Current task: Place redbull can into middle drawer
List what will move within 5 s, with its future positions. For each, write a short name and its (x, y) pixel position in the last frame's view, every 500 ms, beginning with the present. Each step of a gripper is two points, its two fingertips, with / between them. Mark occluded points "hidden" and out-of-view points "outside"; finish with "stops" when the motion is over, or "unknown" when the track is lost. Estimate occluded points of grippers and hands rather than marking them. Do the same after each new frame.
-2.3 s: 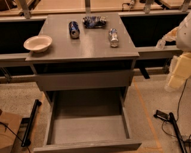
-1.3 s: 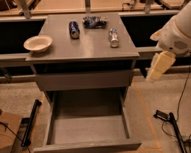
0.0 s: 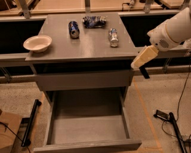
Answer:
silver and blue redbull can: (113, 38) (113, 38) (113, 38) (113, 38) (113, 38) (113, 38) (111, 37) (110, 37) (109, 36) (114, 32) (119, 28)
robot gripper: (133, 66)/(148, 34) (130, 55)/(148, 27) (124, 48)/(144, 27) (117, 44)/(135, 28) (108, 42)/(125, 27) (103, 44)/(119, 29) (103, 45)/(115, 32) (104, 44)/(113, 33) (107, 43)/(110, 34) (114, 40)/(118, 29) (122, 37)/(127, 24)

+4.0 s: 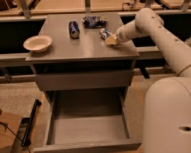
silver and blue redbull can: (109, 36) (114, 32) (119, 28) (122, 29) (119, 40) (115, 55) (104, 78) (98, 88) (91, 103) (84, 120) (79, 130)
robot gripper: (107, 43)/(110, 34) (114, 40)/(118, 29) (122, 37)/(127, 24) (126, 38)/(131, 24) (124, 48)/(129, 35) (120, 63)/(124, 50) (108, 85)/(112, 73) (102, 96)/(105, 84) (94, 110)/(98, 99) (88, 126)/(91, 115) (82, 136)/(87, 125)

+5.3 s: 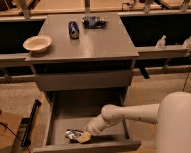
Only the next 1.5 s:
silver and blue redbull can: (76, 135) (77, 136) (78, 136) (79, 137)
robot gripper: (79, 141)/(84, 130) (78, 141)/(85, 127) (78, 142)/(86, 124) (78, 142)/(87, 123)

